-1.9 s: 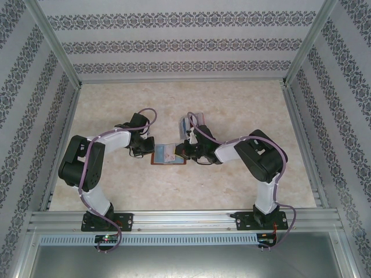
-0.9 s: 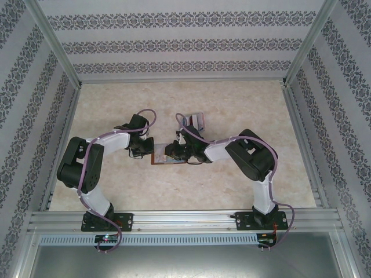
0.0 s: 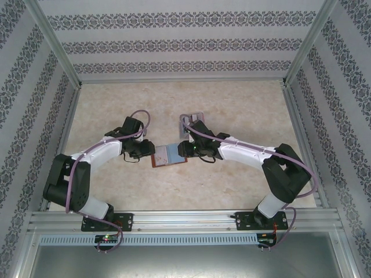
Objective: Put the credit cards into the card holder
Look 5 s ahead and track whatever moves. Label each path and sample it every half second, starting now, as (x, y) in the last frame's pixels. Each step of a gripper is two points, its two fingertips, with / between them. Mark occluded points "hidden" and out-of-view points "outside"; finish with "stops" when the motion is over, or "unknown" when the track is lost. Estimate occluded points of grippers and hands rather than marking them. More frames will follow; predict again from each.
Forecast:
robot's left gripper: (148, 154)/(153, 152) (149, 157)/(158, 154) (149, 159)/(157, 155) (149, 158)/(156, 155) (149, 158)/(156, 156) (147, 157)/(154, 154) (148, 158)/(154, 155) (148, 158)/(153, 155) (148, 158)/(153, 155) (144, 155)/(148, 151) (139, 148)/(143, 143)
robot's right gripper: (181, 151)/(187, 151) (189, 151)/(196, 150) (186, 146)/(193, 145) (185, 143)/(193, 142) (179, 154)/(187, 151) (175, 159)/(184, 156) (172, 155)/(181, 153) (172, 158)/(177, 156) (159, 155)/(164, 155) (144, 149)/(149, 149) (157, 147)/(166, 145)

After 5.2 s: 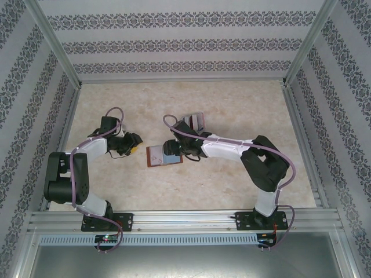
brown leather card holder: (165, 156) (165, 156) (161, 155) (159, 155) (160, 156) (160, 156) (158, 157) (153, 157) stops
robot's left gripper: (137, 148)/(142, 143) (138, 150)/(143, 145) (140, 152)/(145, 147) (142, 152)/(146, 147) (143, 155)/(147, 151) (144, 155)/(147, 152) (142, 152)/(146, 148) (136, 151)/(140, 145) (128, 146)/(134, 140) (138, 136)/(148, 133) (137, 138)/(147, 135)
robot's right gripper: (167, 149)/(177, 149) (166, 155)/(175, 154) (150, 152)/(158, 152) (159, 150)/(169, 151) (162, 154)/(171, 155) (151, 154)/(158, 156) (143, 151)/(149, 154) (126, 155)/(132, 156) (151, 130)/(158, 128) (193, 121)/(203, 119) (192, 124)/(203, 120)

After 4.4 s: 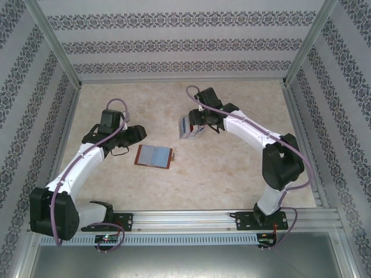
blue credit card: hidden hidden hidden (190, 131) (191, 131) (195, 132) (198, 131) (200, 130) (200, 130) hidden (156, 152)
clear tray of cards: (192, 125) (193, 126) (195, 126) (196, 127) (196, 127) (199, 126) (202, 124) (203, 124) stops
robot's left gripper: (135, 138)/(144, 134) (137, 138)/(147, 135) (137, 139)/(147, 137) (138, 142)/(147, 139) (138, 143)/(147, 140) (138, 143)/(148, 140) (138, 145)/(148, 142) (140, 147)/(150, 144) (141, 147)/(151, 144) (140, 149)/(151, 145) (140, 156)/(146, 154)
robot's right gripper: (193, 118)/(202, 116) (191, 123)/(202, 119) (198, 124)/(208, 119) (204, 123)/(212, 119) (193, 124)/(203, 118) (194, 130)/(206, 121) (200, 126)/(208, 118) (201, 125)/(204, 122) (203, 123)/(203, 123) (198, 134)/(198, 133) (161, 153)/(162, 153)

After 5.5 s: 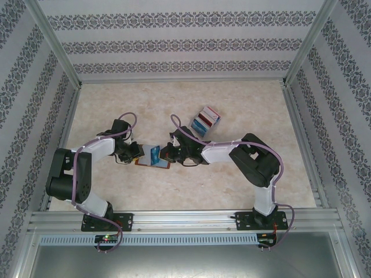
blue credit card: (155, 155) (158, 156) (159, 155) (161, 156) (161, 155) (159, 153) (159, 154) (159, 155) (156, 153) (151, 152) (147, 153)
robot's right gripper: (159, 157)/(160, 157) (163, 158)/(163, 158) (163, 157)/(163, 157) (166, 159)/(166, 159) (165, 158)/(165, 158) (163, 156)/(163, 156) (163, 157)/(164, 157) (164, 158)/(164, 158) (161, 154)/(162, 154) (155, 155)/(155, 155) (150, 154)/(151, 155)

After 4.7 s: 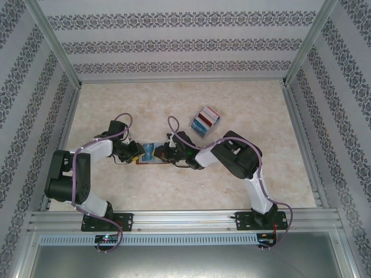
robot's left gripper: (139, 157)/(144, 154) (138, 158)/(143, 154) (133, 157)/(136, 153) (135, 159)/(136, 158) (135, 159)/(136, 157) (135, 159)/(137, 157) (136, 157)/(136, 157) (135, 157)/(140, 151) (142, 154)/(147, 149) (135, 151)/(145, 143) (136, 156)/(146, 148)
robot's right gripper: (153, 154)/(153, 155) (149, 154)/(151, 156) (152, 156)/(155, 157) (150, 158)/(151, 158) (155, 154)/(160, 153) (167, 151)/(175, 149) (170, 149)/(171, 149) (168, 150)/(169, 150) (163, 153)/(163, 153) (167, 149)/(169, 148) (173, 144)/(181, 142)

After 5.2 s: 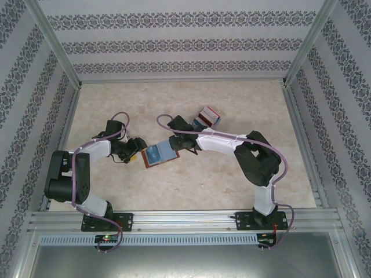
brown leather card holder: (160, 153) (155, 155) (155, 152) (154, 154) (155, 155) (155, 154) (155, 154) (154, 154) stops
robot's left gripper: (137, 156)/(146, 149) (138, 156)/(147, 148) (144, 150)/(152, 142) (151, 149)/(159, 142) (152, 149)/(160, 142) (152, 149)/(160, 142) (152, 149)/(160, 142) (152, 149)/(160, 142) (152, 148)/(154, 146) (152, 148)/(152, 148) (146, 148)/(147, 148)
robot's right gripper: (174, 143)/(180, 141) (175, 146)/(175, 146) (171, 146)/(171, 145) (165, 147)/(165, 147) (164, 147)/(169, 147) (164, 146)/(169, 146) (165, 143)/(167, 143) (166, 143)/(166, 143) (159, 148)/(160, 148) (156, 149)/(157, 149) (155, 150)/(155, 150)

